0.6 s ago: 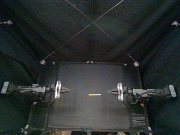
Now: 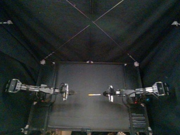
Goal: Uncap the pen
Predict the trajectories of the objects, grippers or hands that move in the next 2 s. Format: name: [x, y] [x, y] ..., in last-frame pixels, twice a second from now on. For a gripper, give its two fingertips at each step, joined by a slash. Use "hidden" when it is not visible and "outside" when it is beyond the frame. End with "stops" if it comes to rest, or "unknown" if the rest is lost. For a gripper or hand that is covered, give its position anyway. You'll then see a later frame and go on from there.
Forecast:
white pen with orange cap: [94, 95] [94, 95] [94, 94] [93, 94] [90, 93]
left gripper: [77, 92]/[77, 93] [79, 92]/[78, 96] [81, 90]/[80, 97] [83, 90]/[83, 97] [86, 90]/[85, 96]
right gripper: [103, 93]/[103, 95] [99, 93]/[99, 96] [99, 94]/[99, 96] [97, 93]/[97, 95] [95, 92]/[95, 94]

